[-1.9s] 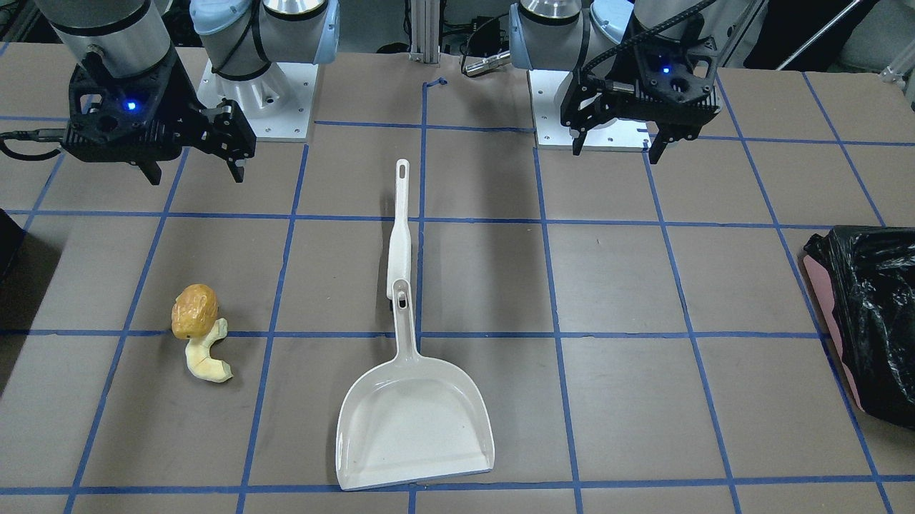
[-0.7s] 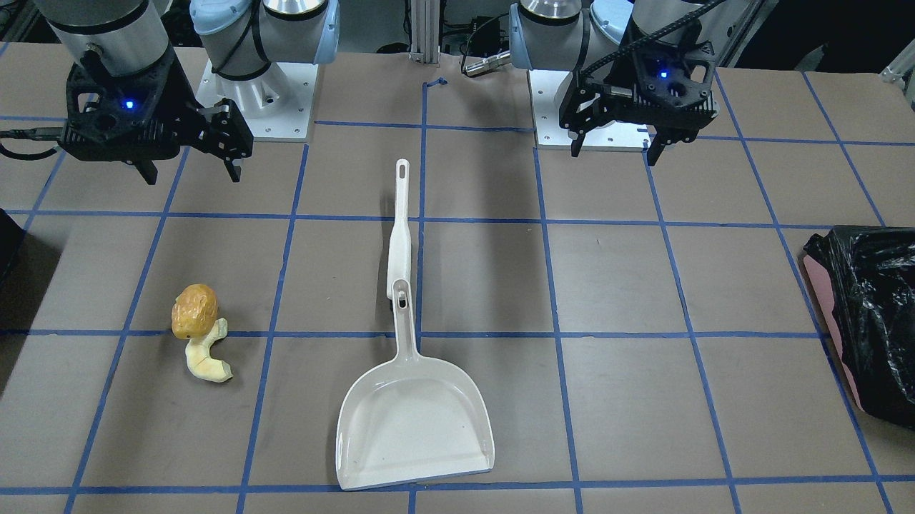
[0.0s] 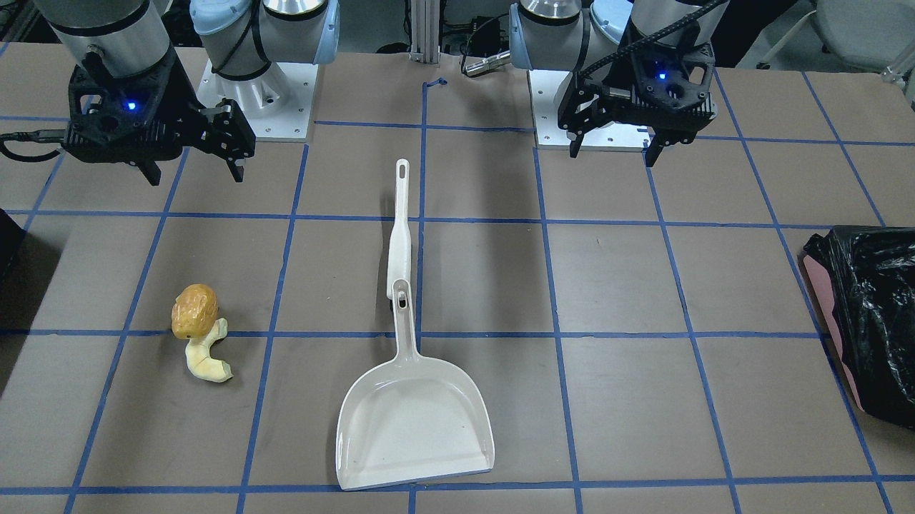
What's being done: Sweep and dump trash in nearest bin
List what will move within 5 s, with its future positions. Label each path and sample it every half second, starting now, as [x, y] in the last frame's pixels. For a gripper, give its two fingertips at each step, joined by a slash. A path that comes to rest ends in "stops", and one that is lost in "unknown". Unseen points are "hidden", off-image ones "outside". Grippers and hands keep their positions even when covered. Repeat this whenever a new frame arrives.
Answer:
robot's left gripper: [644, 162]/[575, 154] [643, 163]/[575, 155] [621, 170]/[555, 160] [540, 176]/[481, 160] [472, 182]/[420, 169] [442, 180]/[394, 172] [428, 185]/[384, 179] [422, 186]/[383, 181] [408, 186]/[393, 184] [412, 183]/[399, 181] [419, 181]/[406, 181]
robot's right gripper: [240, 178]/[164, 182] [240, 177]/[164, 180] [240, 178]/[164, 181] [243, 186]/[168, 190] [247, 265]/[172, 271] [326, 334]/[259, 340] [410, 336]/[355, 343] [424, 329]/[374, 337] [422, 323]/[379, 331] [422, 321]/[383, 328] [412, 321]/[392, 325]

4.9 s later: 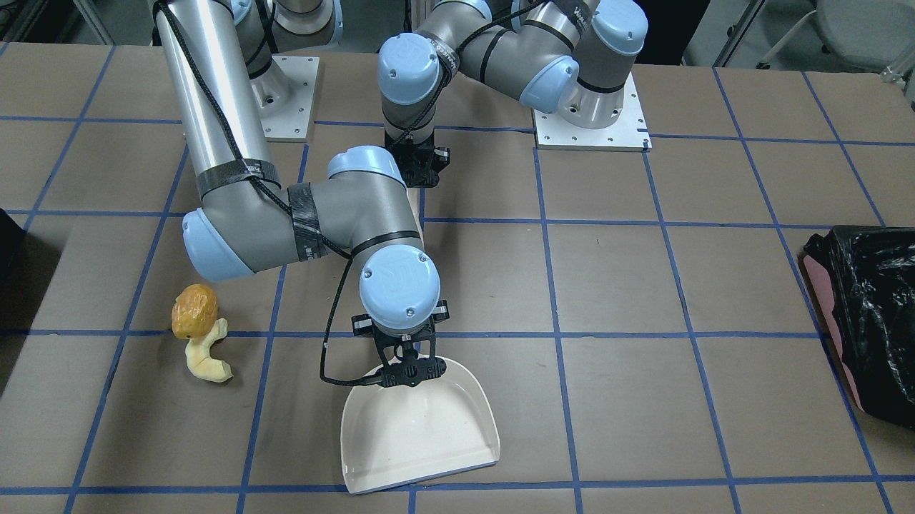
white dustpan: [417, 408] [337, 386] [256, 363] [176, 340] [95, 310] [68, 305] [78, 316] [88, 324] [98, 326] stops
white hand brush: [410, 240] [421, 249] [432, 258] [443, 267] [406, 278] [373, 285] [341, 290] [311, 294] [283, 296] [261, 298] [236, 300]
robot's left gripper: [418, 181]/[404, 181] [431, 177]/[417, 178] [443, 182]/[429, 183] [418, 196]/[403, 200] [372, 213]/[358, 219] [330, 221]/[316, 226] [301, 227]/[287, 233] [276, 228]/[261, 234] [253, 231]/[238, 237] [236, 227]/[221, 231] [236, 239]/[220, 241]
robot's right gripper: [413, 322]/[392, 326] [400, 319]/[380, 323] [302, 295]/[280, 302] [137, 247]/[113, 260] [1, 217]/outside outside outside outside [3, 302]/outside stops

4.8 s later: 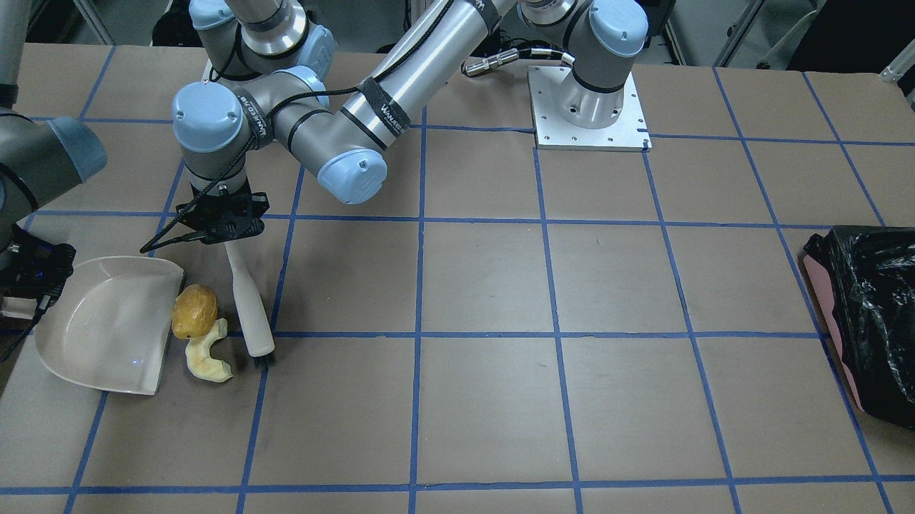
white hand brush: [247, 298] [218, 302] [188, 306] [171, 308] [193, 305] [214, 303] [231, 303] [232, 311] [227, 319] [218, 327] [191, 334]
brown potato: [194, 311] [170, 312] [146, 313] [129, 314] [132, 314] [135, 313] [137, 312] stops
pale yellow curved food scrap: [206, 353] [190, 354] [175, 355] [164, 355] [167, 354] [170, 353] [173, 353] [173, 353] [173, 353] [173, 353] [165, 350]
robot's left gripper: [237, 232]/[222, 235] [228, 253]/[212, 254] [203, 251]/[187, 251] [179, 232]/[161, 232] [181, 218]/[163, 218] [214, 233]/[197, 234] [214, 234]/[198, 239] [206, 244]/[191, 250] [205, 251]/[189, 256] [207, 255]/[190, 259] [205, 268]/[187, 268]

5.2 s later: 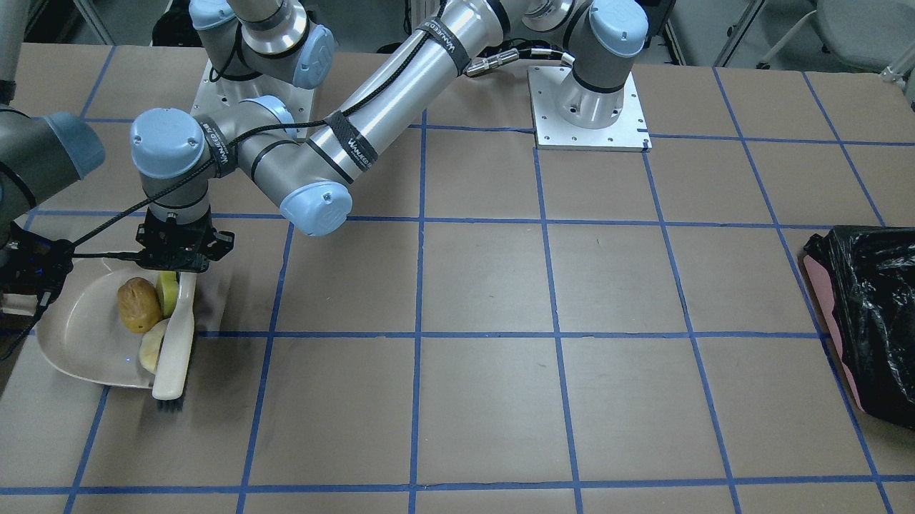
white dustpan: [101, 318] [101, 318] [100, 318] [100, 318] [100, 318] [98, 318] [93, 317] [69, 302] [37, 280] [5, 258] hidden
white hand brush: [176, 337] [155, 323] [138, 310] [170, 305] [201, 301] [227, 291] [242, 269] [266, 270] [293, 279] [320, 289] [351, 279]
brown potato: [139, 306] [136, 290] [133, 276] [136, 276] [138, 276] [139, 275] [135, 273] [103, 259] [57, 240] [11, 221] hidden
pale yellow curved food scrap: [160, 348] [145, 335] [132, 323] [133, 323] [134, 324] [133, 324] [130, 324] [97, 305] [51, 277] [5, 250] hidden
yellow-green sponge: [170, 293] [175, 287] [179, 281] [179, 281] [180, 281] [180, 281] [178, 280] [140, 270] [85, 257] [30, 243] hidden
robot's left gripper: [202, 268]/[185, 267] [192, 251]/[176, 247] [186, 241]/[170, 237] [189, 236]/[171, 233] [202, 229]/[184, 229] [219, 214]/[202, 217] [216, 205]/[201, 210] [214, 193]/[199, 198] [235, 195]/[219, 199] [301, 208]/[285, 211] [363, 207]/[347, 208]
robot's right gripper: [4, 297]/outside [4, 297]/outside [4, 297]/outside [3, 297]/outside [5, 297]/outside [8, 299]/[1, 318] [7, 299]/outside outside outside outside outside

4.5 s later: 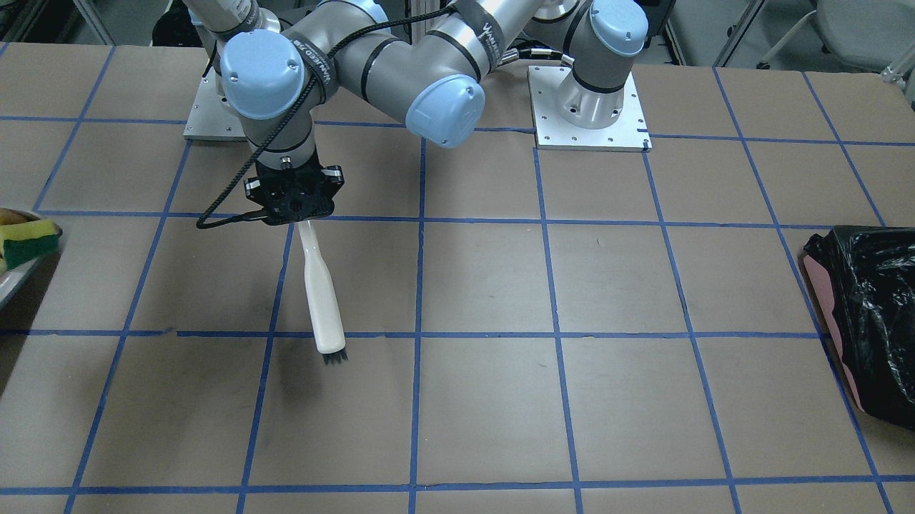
white dustpan: [3, 257] hidden hidden hidden hidden hidden hidden hidden hidden [7, 340] [38, 379]
white hand brush: [322, 290] [353, 279] [384, 268] [403, 260] [410, 256] [418, 251] [420, 250] [421, 250] [420, 249] [418, 249] [411, 248]
robot's left gripper: [305, 209]/[289, 212] [366, 206]/[350, 207] [399, 189]/[383, 189] [420, 186]/[405, 185] [431, 181]/[416, 181] [432, 177]/[418, 176] stops

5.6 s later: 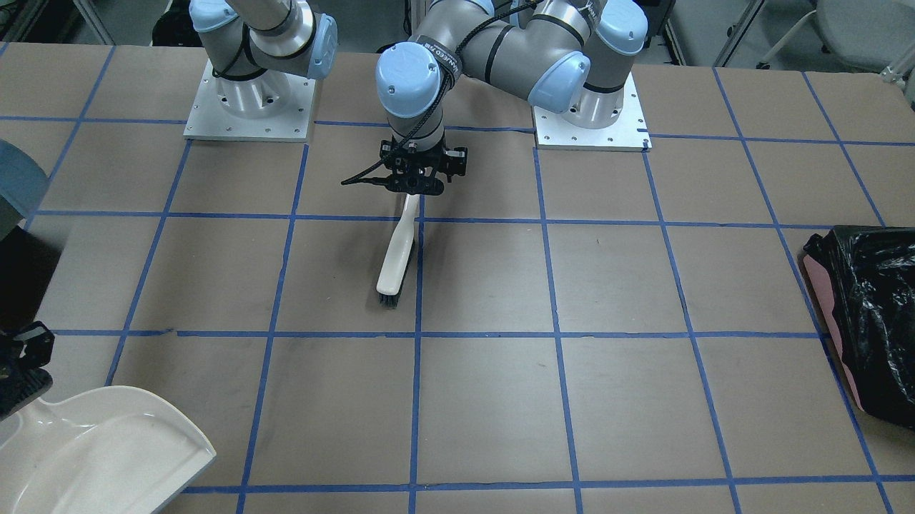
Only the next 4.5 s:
white dustpan: [94, 451] [165, 467] [190, 466] [210, 464] [211, 464] [212, 464] [214, 463] [216, 462] [220, 460] [223, 459]
robot's left gripper: [449, 178]/[410, 175] [442, 185]/[404, 180] [423, 188]/[402, 184] [413, 186]/[413, 186] [426, 191]/[400, 184] [434, 194]/[395, 183] [421, 192]/[409, 188] [424, 191]/[411, 188] [425, 193]/[413, 192] [431, 193]/[407, 192]
robot's right gripper: [32, 383]/[6, 400] [124, 392]/[99, 404] [185, 381]/[161, 391] [191, 380]/[168, 390] [192, 381]/[169, 391] [194, 380]/[171, 390] stops

